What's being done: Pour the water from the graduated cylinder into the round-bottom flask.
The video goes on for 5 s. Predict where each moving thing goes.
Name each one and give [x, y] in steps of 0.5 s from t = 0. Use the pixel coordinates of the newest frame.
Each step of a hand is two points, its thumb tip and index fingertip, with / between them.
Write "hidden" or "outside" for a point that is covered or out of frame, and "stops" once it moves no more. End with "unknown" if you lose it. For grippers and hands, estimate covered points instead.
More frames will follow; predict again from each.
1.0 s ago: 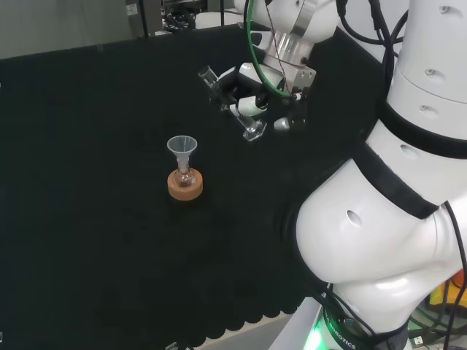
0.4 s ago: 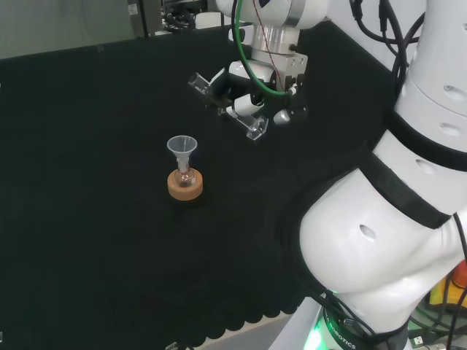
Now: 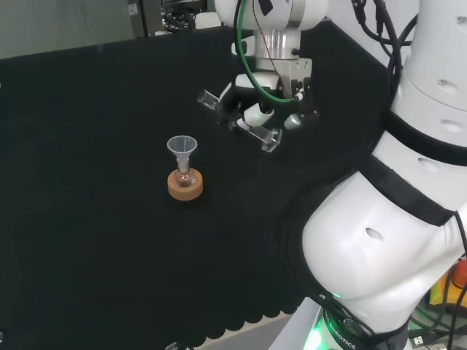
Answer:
clear glass graduated cylinder: [238, 119] [252, 141] [244, 141] [241, 140] [239, 141] [237, 142] [234, 144] [233, 142] [233, 140] stops
white and black robot hand: [231, 126]/[220, 117] [245, 148]/[234, 144] [239, 148]/[228, 144] [233, 148]/[224, 141] [232, 150]/[222, 143] [231, 151]/[220, 145] [230, 153]/[219, 146] [229, 153]/[218, 145] [230, 151]/[218, 144] stops

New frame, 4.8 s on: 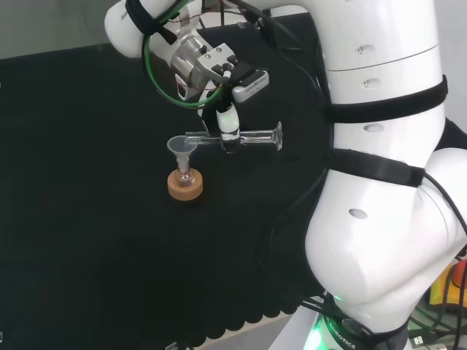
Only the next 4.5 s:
clear glass graduated cylinder: [233, 137] [233, 136] [233, 133] [233, 132] [233, 132] [232, 131] [230, 130] [230, 128] [231, 126] [232, 124]
white and black robot hand: [231, 149]/[219, 142] [231, 149]/[219, 142] [231, 146]/[219, 140] [230, 145]/[218, 139] [230, 144]/[218, 138] [229, 143]/[217, 137] [226, 141]/[215, 135] [225, 139]/[214, 133] [225, 134]/[215, 129] [225, 131]/[215, 126]

